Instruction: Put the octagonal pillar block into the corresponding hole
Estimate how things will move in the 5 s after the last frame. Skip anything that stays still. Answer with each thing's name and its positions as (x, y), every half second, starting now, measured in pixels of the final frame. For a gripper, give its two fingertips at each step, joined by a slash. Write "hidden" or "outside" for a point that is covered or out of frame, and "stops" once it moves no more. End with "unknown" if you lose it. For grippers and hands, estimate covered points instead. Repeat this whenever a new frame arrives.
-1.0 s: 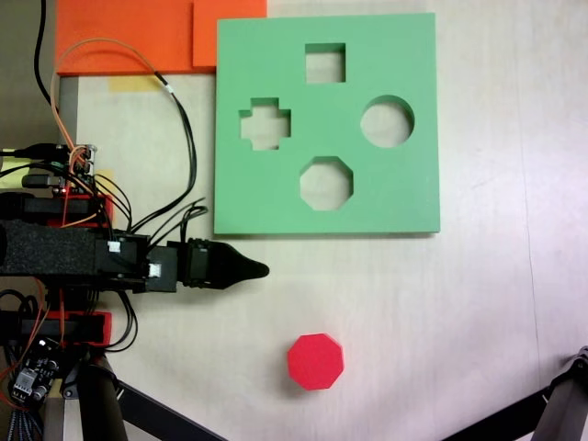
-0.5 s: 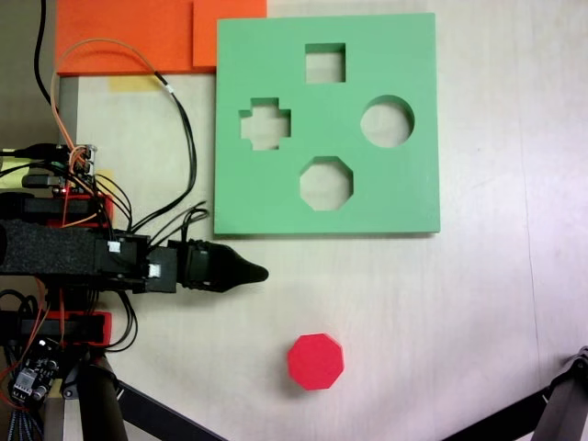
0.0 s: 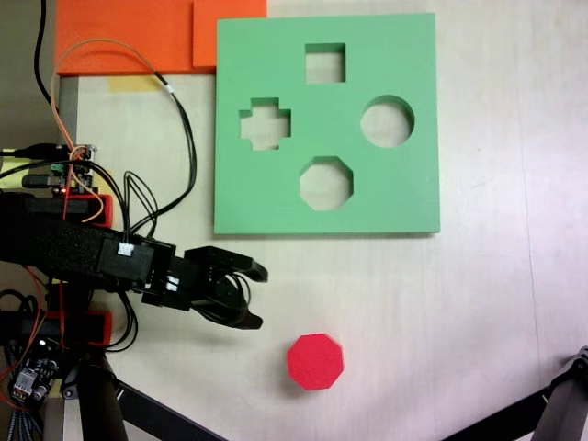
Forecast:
red octagonal block: (315, 362) (315, 362) (315, 362) (315, 362) (315, 362) (315, 359) (307, 314) (318, 215) (320, 184) (325, 179) (327, 175)
gripper: (265, 320)/(267, 289) (269, 412)/(273, 348) (300, 401)/(302, 339) (309, 395)/(308, 335) (318, 395)/(313, 337) (310, 392)/(308, 339) (301, 341)/(301, 289) (320, 240)/(313, 189) (315, 214)/(311, 164) (330, 204)/(328, 157) (332, 202)/(332, 155)

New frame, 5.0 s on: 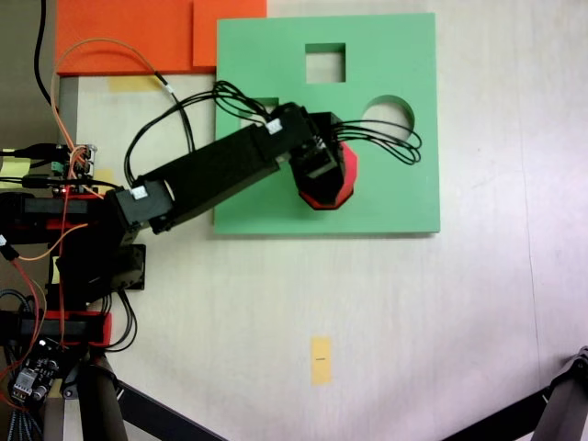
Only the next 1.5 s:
gripper: (332, 202)/(332, 155) (322, 208)/(318, 152) (304, 238)/(274, 217) (274, 270)/(248, 268)

